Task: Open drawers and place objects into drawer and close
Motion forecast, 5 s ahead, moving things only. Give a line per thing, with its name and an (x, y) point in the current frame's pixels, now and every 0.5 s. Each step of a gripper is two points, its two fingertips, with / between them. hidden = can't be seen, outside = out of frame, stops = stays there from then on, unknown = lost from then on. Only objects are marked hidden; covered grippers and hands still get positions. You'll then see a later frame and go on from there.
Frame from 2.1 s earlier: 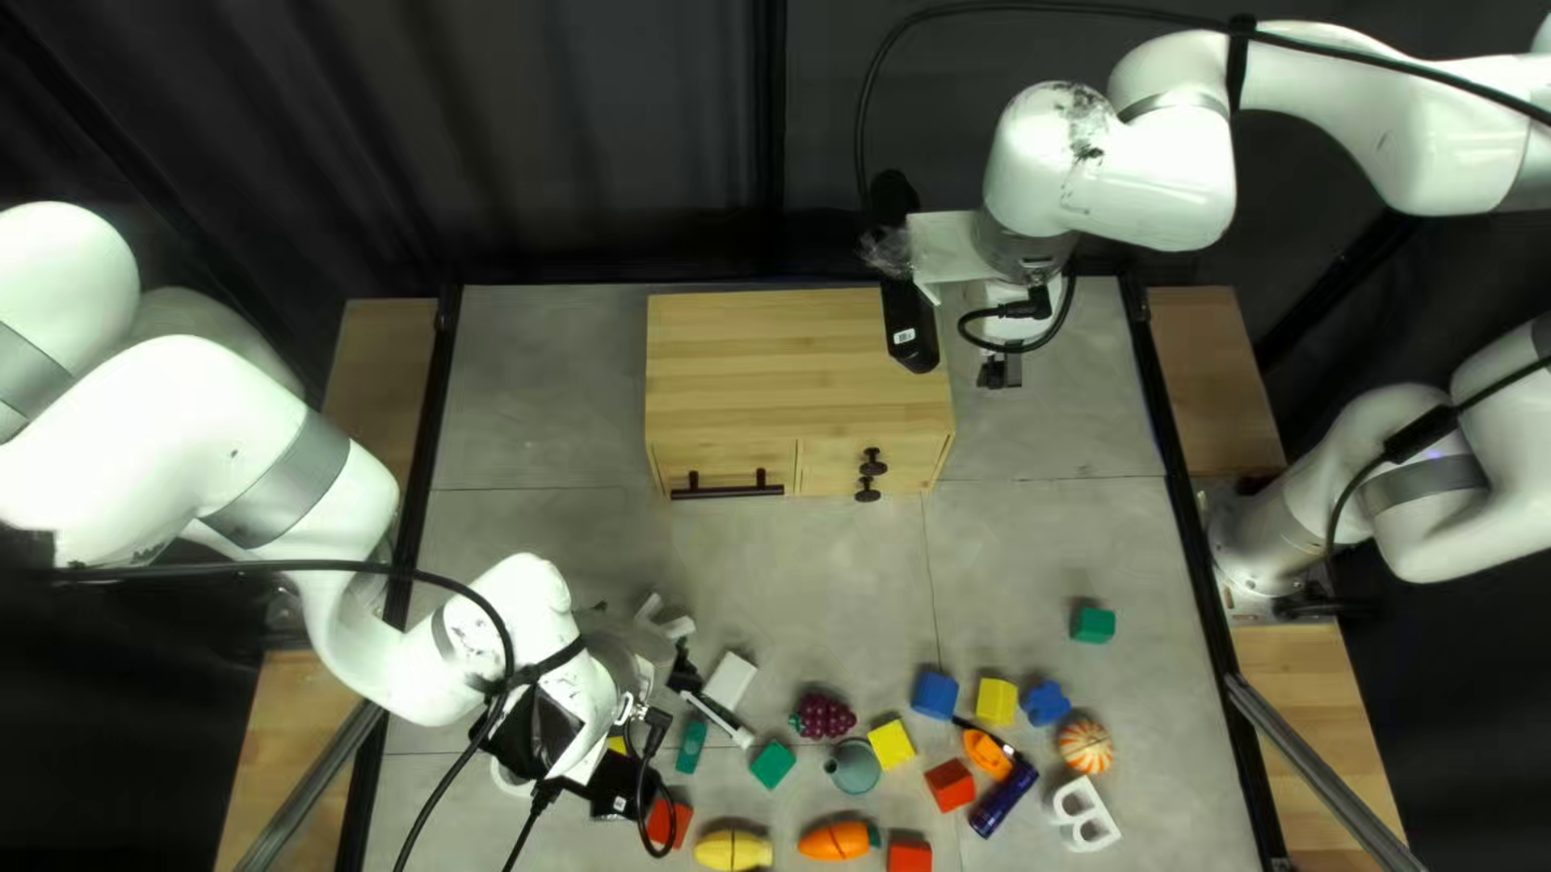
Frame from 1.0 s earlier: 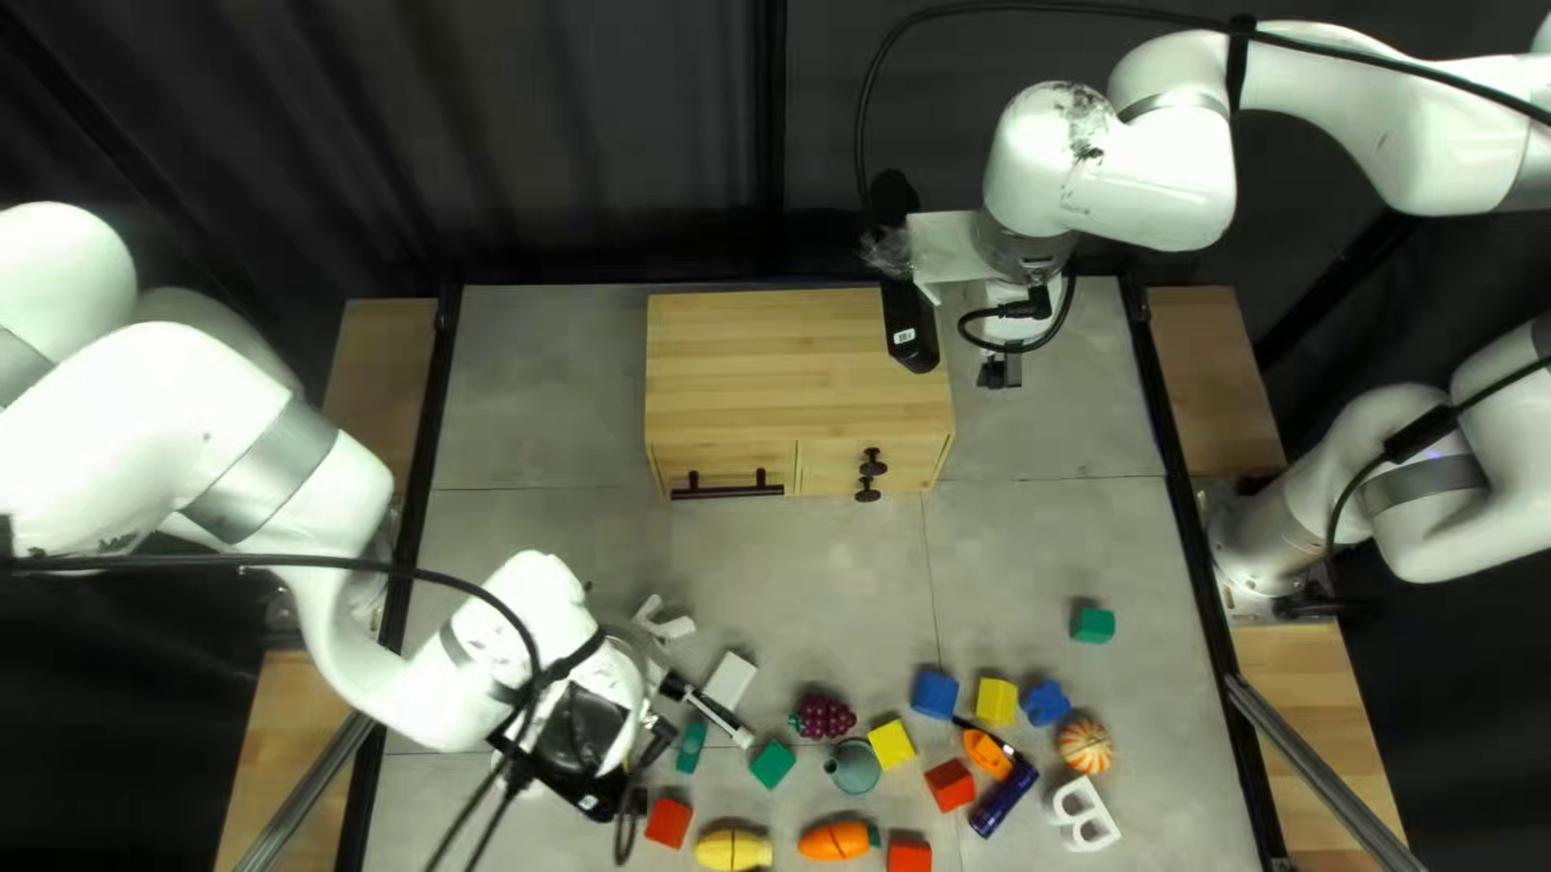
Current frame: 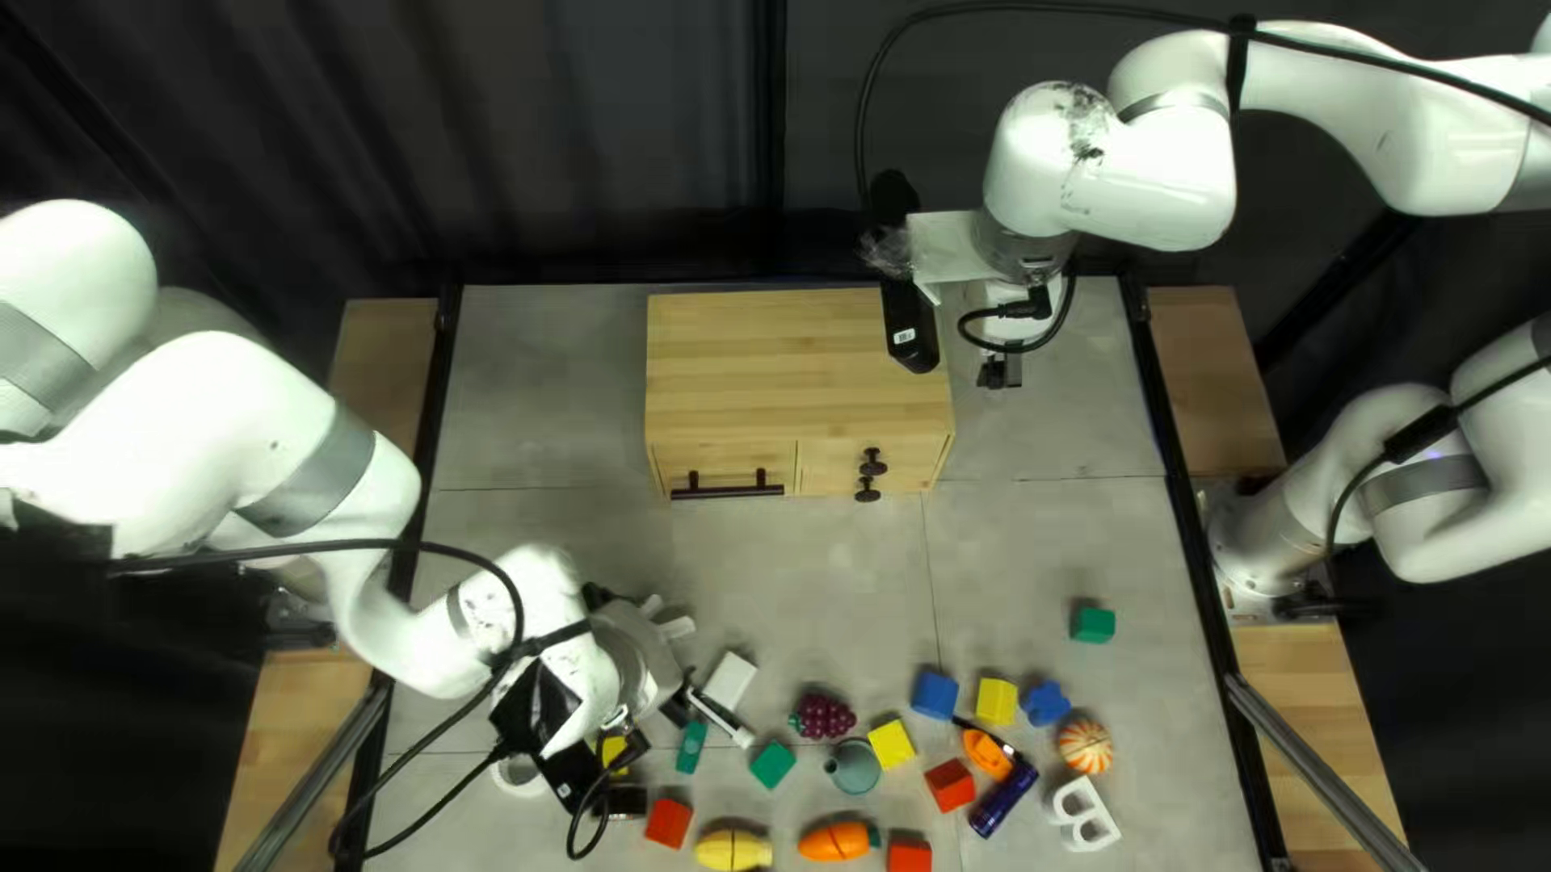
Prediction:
white letter R: (654, 630) (654, 630) (654, 630) (652, 617) (610, 573) (575, 598) (562, 613) hidden hidden hidden (562, 613)
left gripper: (676, 664)/(606, 598) (674, 657)/(620, 605) (663, 650)/(629, 619) (659, 636)/(628, 607) (617, 595)/(585, 564) (583, 620)/(550, 587) (585, 641)/(543, 597) (653, 649)/(608, 605) (736, 661)/(682, 619) (720, 634)/(657, 612) (671, 615)/(607, 628)

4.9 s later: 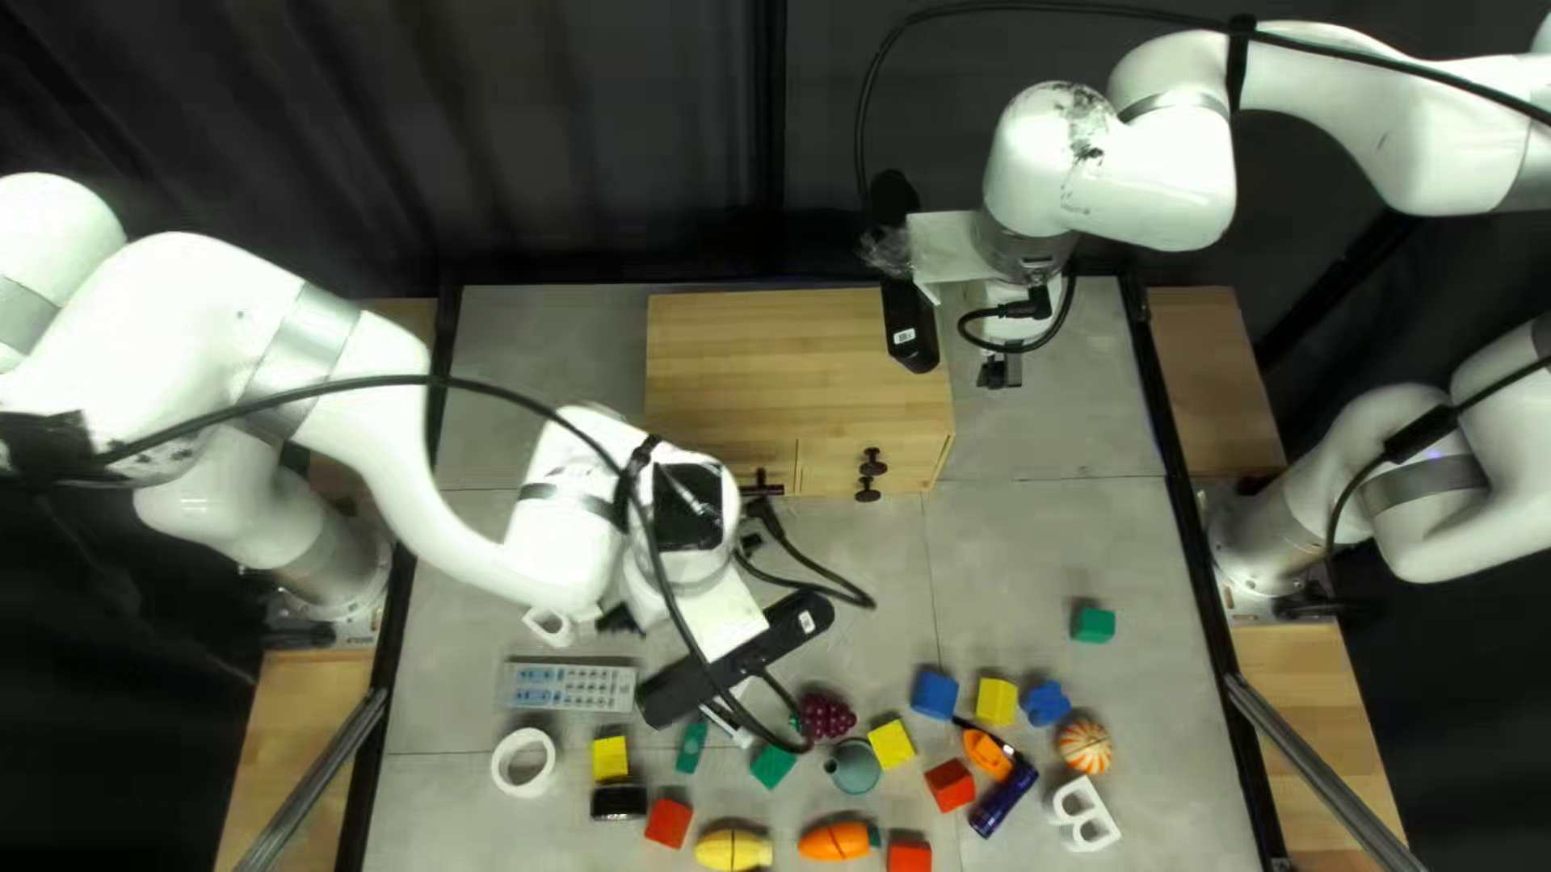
left gripper: (671, 613)/(606, 623) (671, 629)/(611, 656) (675, 637)/(627, 681) (689, 614)/(675, 681) (692, 621)/(683, 696) (691, 624)/(681, 697) (695, 618)/(683, 685) (701, 615)/(688, 683) (707, 613)/(693, 681) (708, 613)/(693, 681) (720, 599)/(707, 667)
right gripper: (986, 383)/(1013, 383) (986, 383)/(1013, 383) (986, 383)/(1013, 383) (986, 383)/(1013, 383) (986, 383)/(1013, 383) (986, 383)/(1013, 383) (986, 383)/(1013, 383) (1010, 340)/(1034, 343) (1033, 297)/(1055, 303) (1067, 261)/(1087, 270) (1091, 237)/(1110, 247)

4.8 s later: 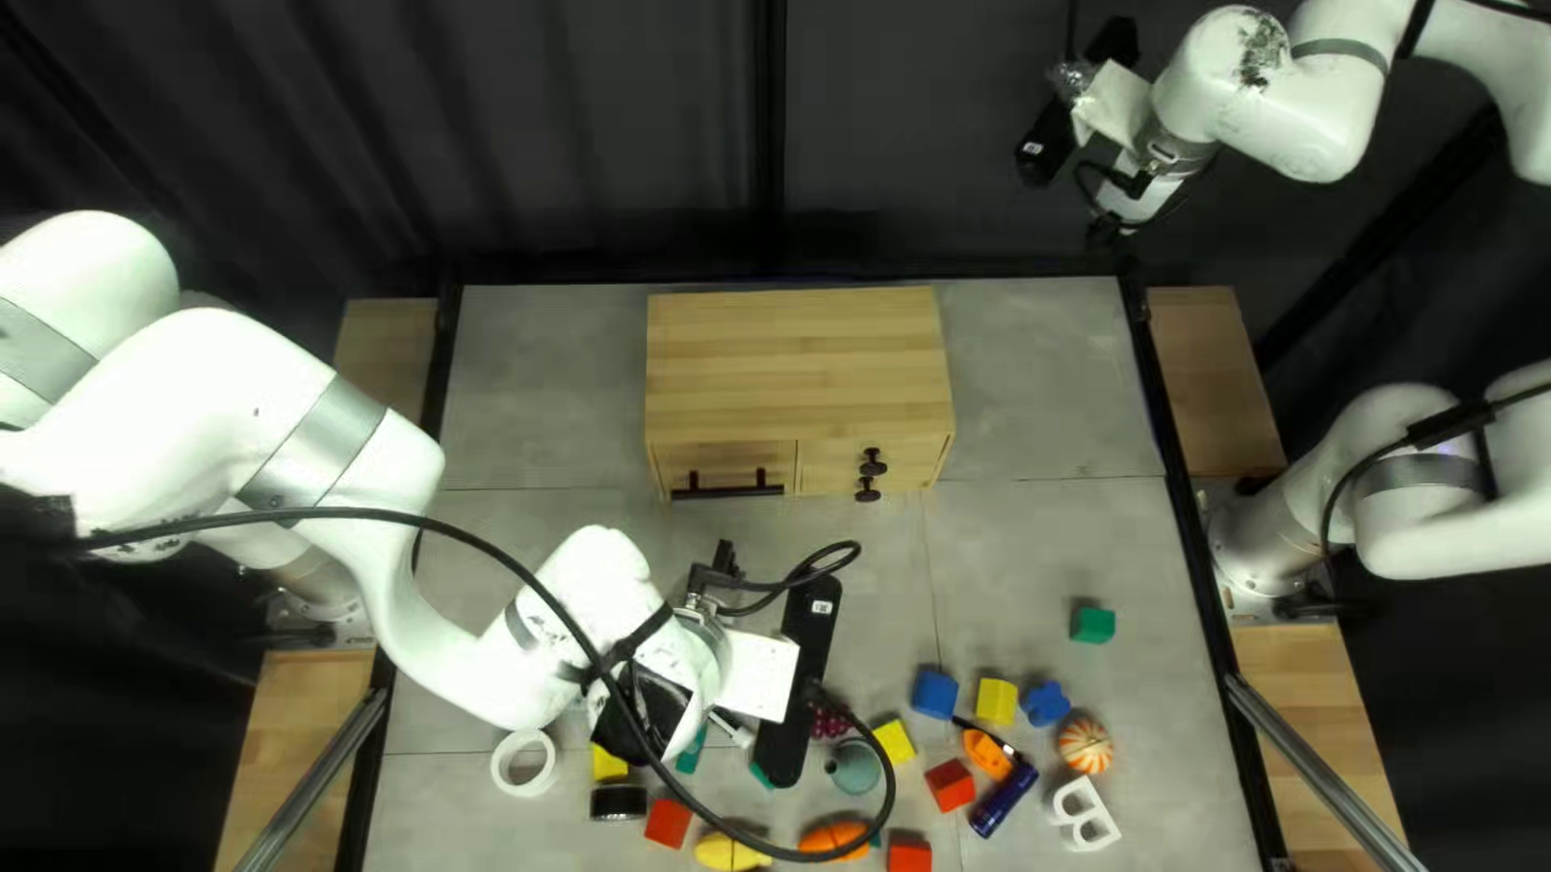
left gripper: (708, 613)/(693, 681) (745, 571)/(737, 636) (739, 535)/(734, 601) (735, 516)/(733, 577) (730, 496)/(732, 553) (718, 486)/(722, 540) (719, 485)/(723, 537) (725, 486)/(727, 536) (731, 487)/(731, 536) (730, 485)/(732, 526) (730, 485)/(732, 509)

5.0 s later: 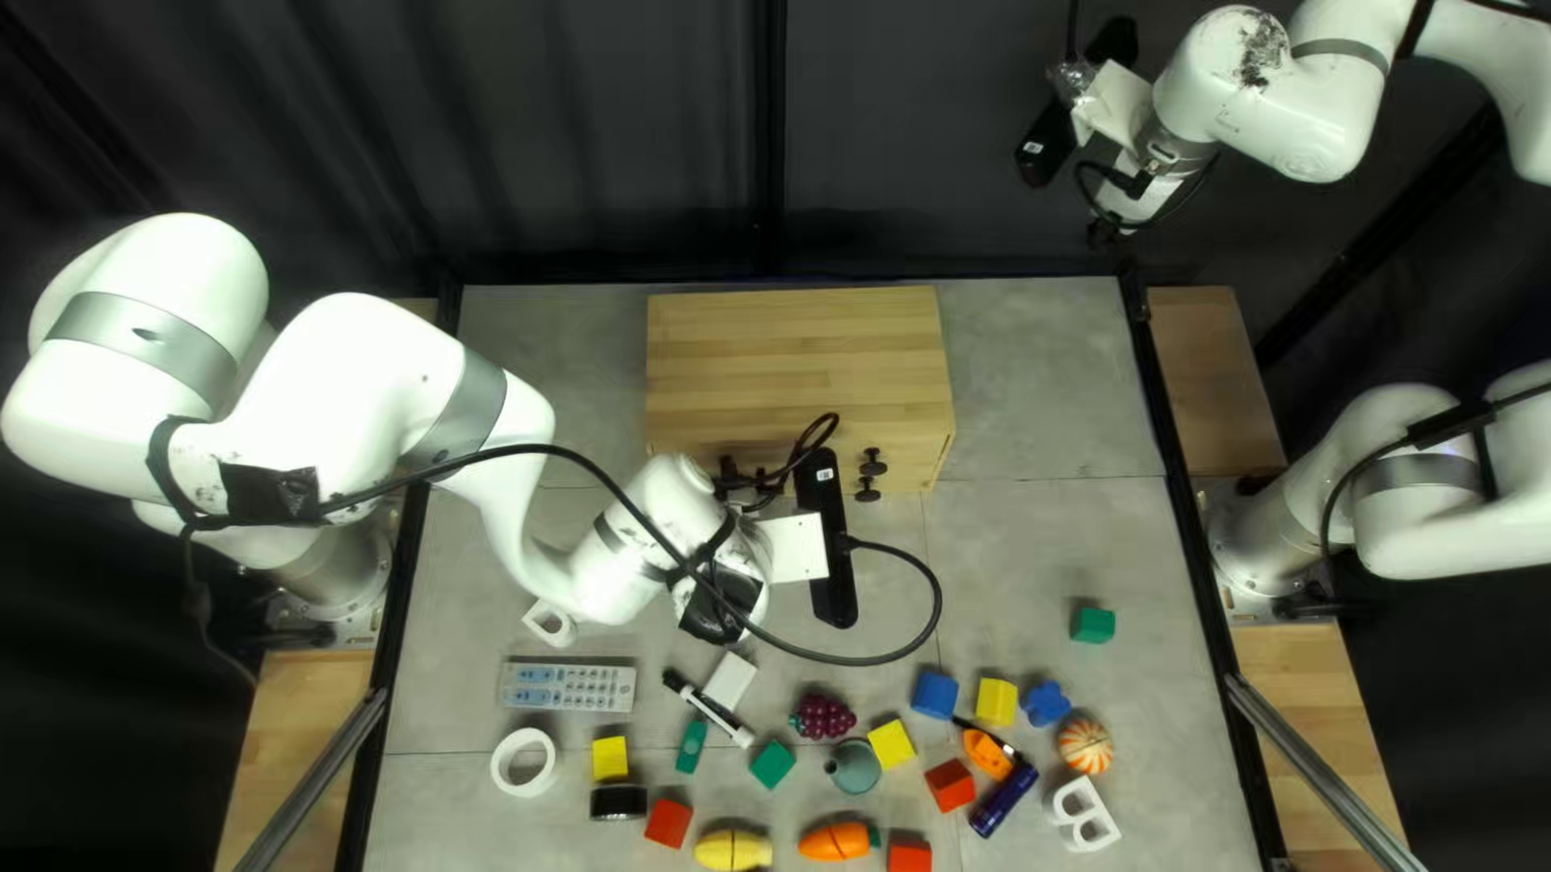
left gripper: (729, 484)/(732, 509) (731, 489)/(733, 512) (732, 494)/(734, 516) (725, 507)/(727, 539) (713, 507)/(718, 549) (712, 510)/(717, 556) (725, 514)/(726, 560) (737, 511)/(737, 557) (742, 508)/(743, 553) (737, 497)/(739, 540) (734, 492)/(737, 526)

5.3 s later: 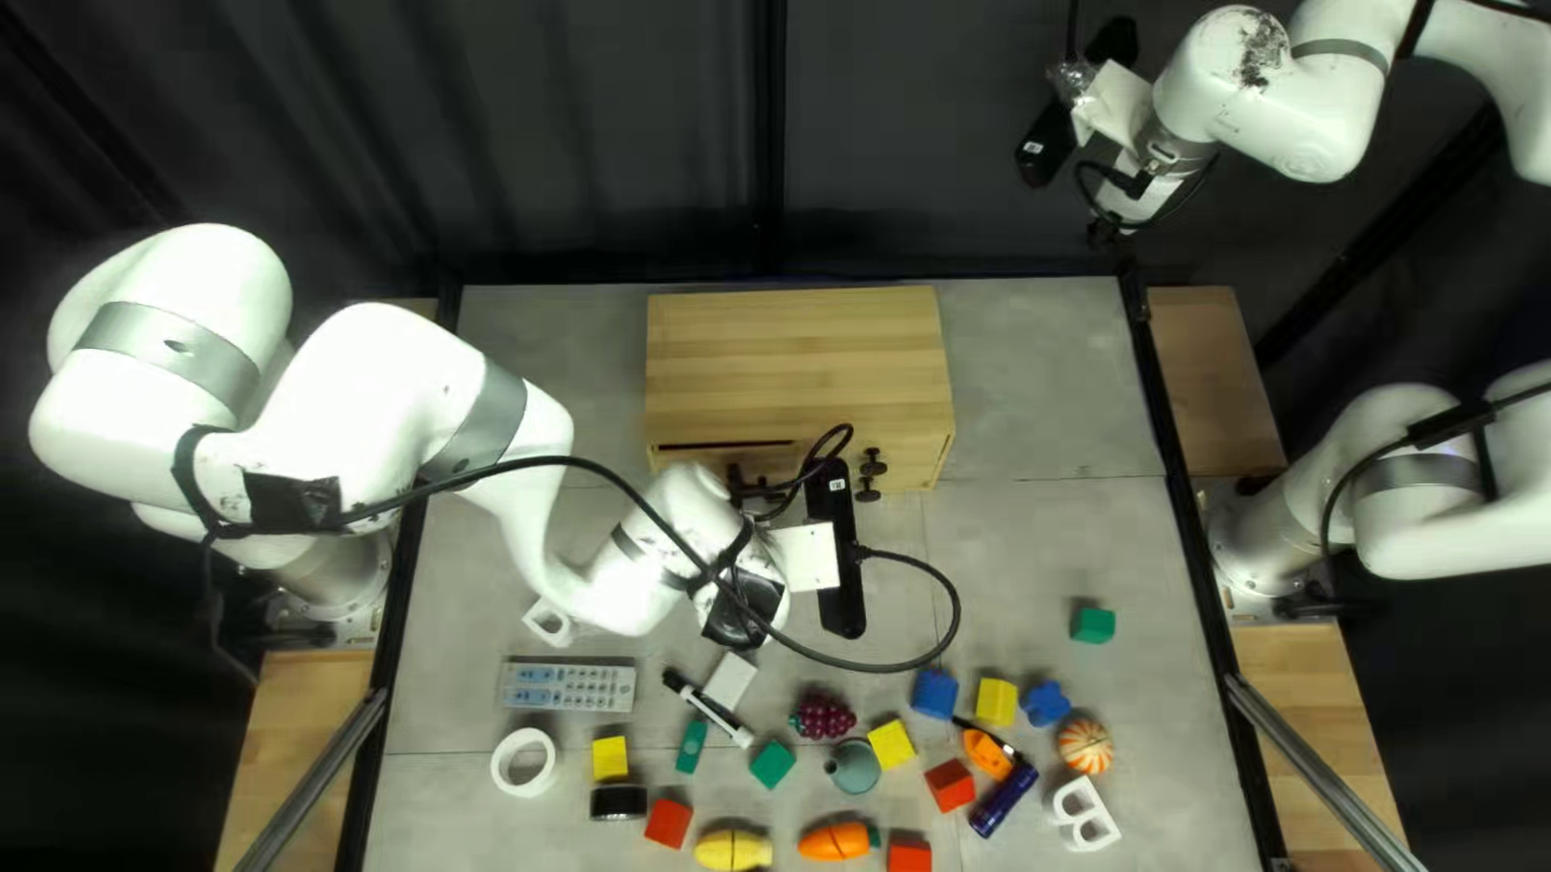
left gripper: (734, 492)/(737, 518) (732, 495)/(734, 517) (722, 506)/(725, 532) (724, 497)/(728, 533) (725, 492)/(728, 519) (725, 498)/(727, 518) (725, 506)/(727, 526) (717, 515)/(720, 550) (705, 514)/(710, 572) (695, 511)/(698, 586) (711, 518)/(712, 589)

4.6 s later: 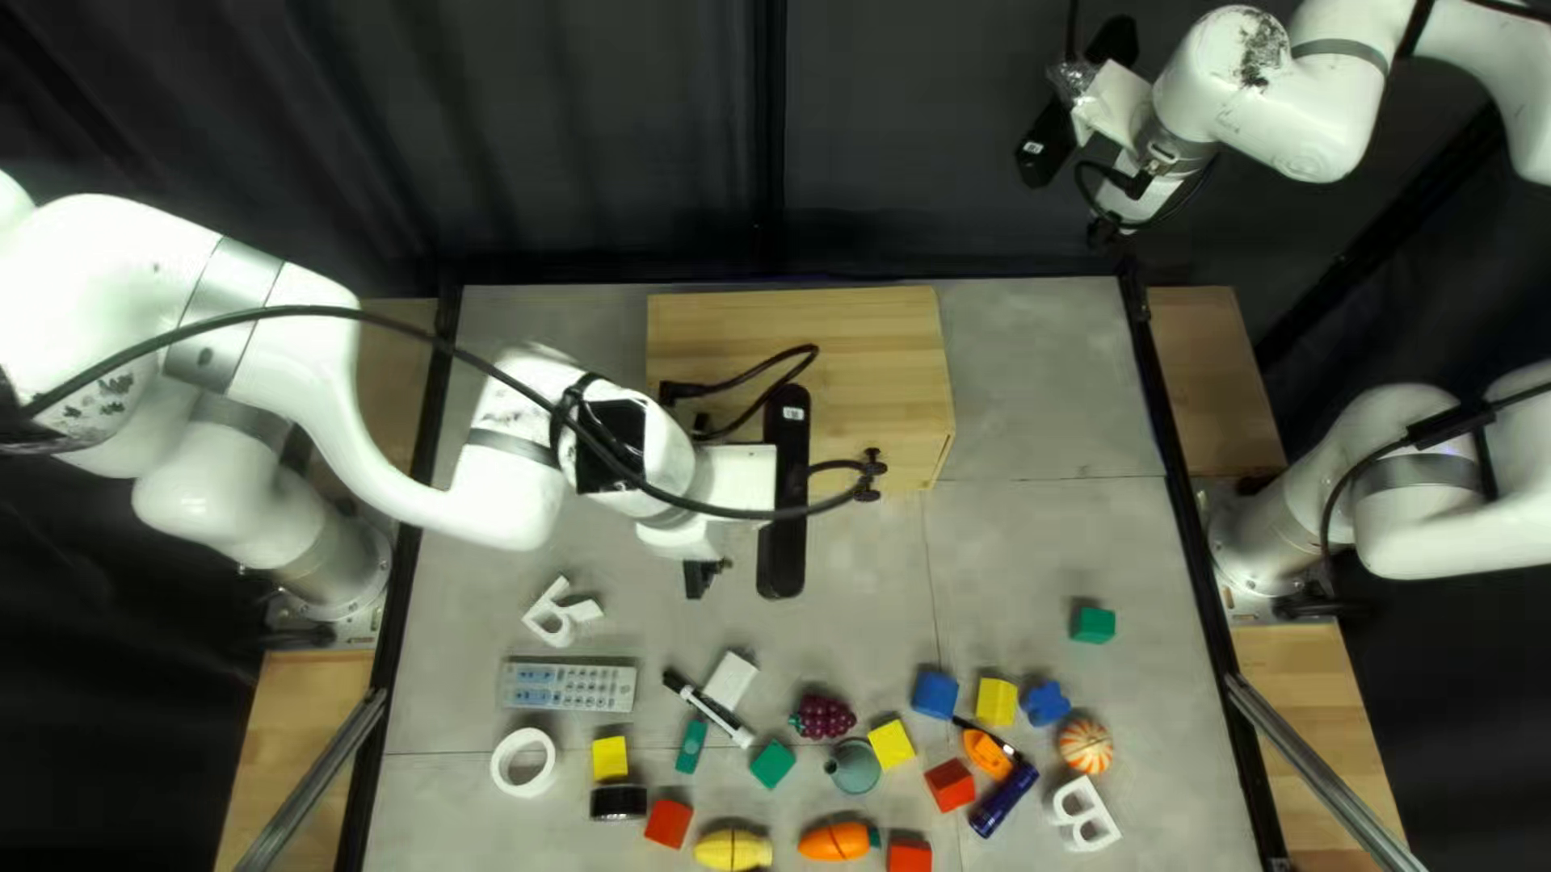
left gripper: (693, 511)/(695, 589) (716, 520)/(716, 589) (739, 528)/(737, 589) (729, 517)/(730, 571) (725, 512)/(727, 561) (713, 507)/(717, 554) (713, 506)/(716, 544) (716, 507)/(718, 534) (717, 513)/(720, 533) (718, 519)/(721, 544) (721, 516)/(723, 548)

